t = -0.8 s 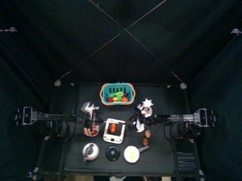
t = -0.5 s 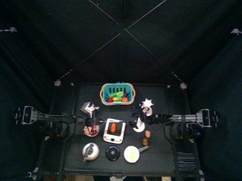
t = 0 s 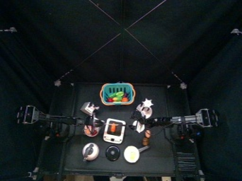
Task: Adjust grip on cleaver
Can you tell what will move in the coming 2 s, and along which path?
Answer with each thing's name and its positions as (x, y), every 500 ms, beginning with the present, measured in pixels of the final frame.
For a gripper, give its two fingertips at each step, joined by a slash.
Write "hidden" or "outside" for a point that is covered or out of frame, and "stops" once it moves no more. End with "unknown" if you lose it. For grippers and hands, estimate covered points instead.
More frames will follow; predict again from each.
robot's right gripper: (127, 127)/(129, 119) (127, 128)/(128, 120) (124, 130)/(125, 122) (122, 130)/(123, 124) (122, 127)/(122, 125)

